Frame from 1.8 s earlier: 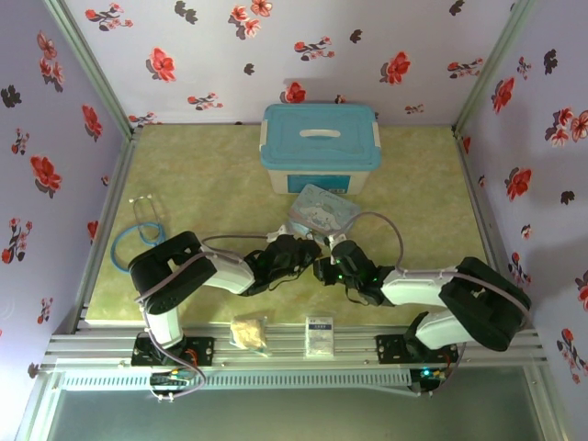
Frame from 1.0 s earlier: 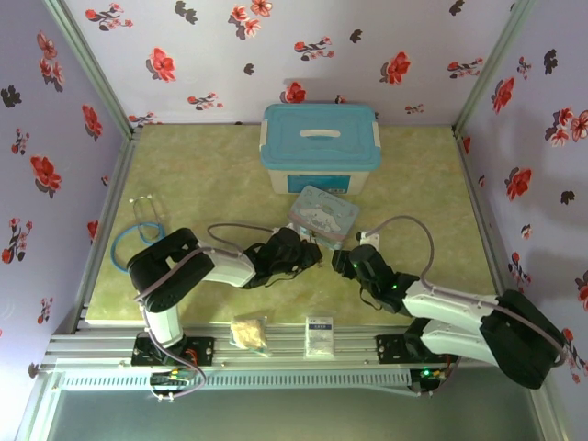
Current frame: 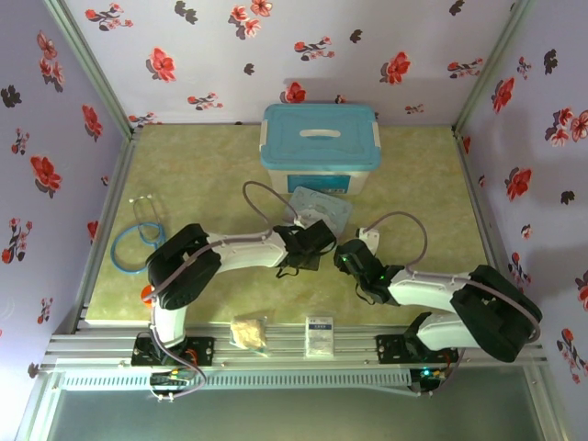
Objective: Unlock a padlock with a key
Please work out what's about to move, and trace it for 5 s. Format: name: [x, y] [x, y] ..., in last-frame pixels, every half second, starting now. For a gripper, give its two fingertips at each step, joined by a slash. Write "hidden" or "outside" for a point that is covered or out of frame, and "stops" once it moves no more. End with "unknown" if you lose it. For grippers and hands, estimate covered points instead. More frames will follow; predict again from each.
robot's left gripper: [302, 255]/[307, 256] [294, 259]/[305, 262] [302, 260]/[312, 262] [295, 262]/[315, 267] [266, 246]/[296, 244] [264, 251]/[293, 246] [264, 250]/[293, 246] [265, 251]/[295, 247] [273, 232]/[304, 229] [277, 219]/[304, 220] [284, 215]/[304, 217]
robot's right gripper: [343, 251]/[358, 254] [344, 253]/[359, 256] [345, 253]/[360, 256] [343, 253]/[360, 256] [318, 256]/[335, 255] [306, 260]/[320, 259] [309, 259]/[318, 259] [313, 261]/[319, 262] [316, 261]/[318, 261] [314, 258]/[315, 258] [315, 255]/[316, 256]

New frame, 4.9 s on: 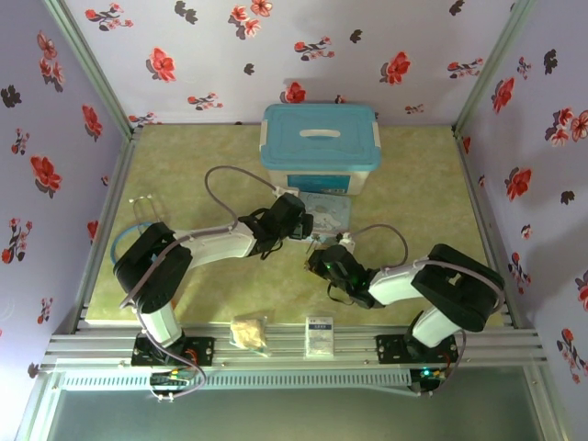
brass padlock: [311, 257] [313, 253] [315, 251] [317, 249] [318, 242] [326, 239] [338, 243] [347, 251] [354, 256] [362, 259] [363, 259]
small metal key: [306, 268] [307, 264] [309, 260] [311, 258] [309, 251] [317, 245] [329, 251] [341, 262] [353, 269] [362, 270] [364, 271]
robot's left gripper: [282, 215]/[305, 217] [285, 215]/[305, 217] [285, 214]/[304, 217] [285, 214]/[304, 217] [287, 214]/[304, 219] [287, 215]/[304, 219] [284, 214]/[302, 218] [274, 214]/[296, 218] [263, 209]/[288, 211] [254, 214]/[280, 215] [194, 205]/[228, 202]
robot's right gripper: [314, 256]/[316, 257] [317, 251]/[318, 252] [322, 249]/[323, 250] [325, 246]/[325, 247] [322, 242]/[322, 243] [332, 235]/[332, 235] [342, 239]/[342, 239] [347, 256]/[347, 256] [358, 254]/[359, 254] [362, 256]/[372, 257] [370, 220]/[404, 224]

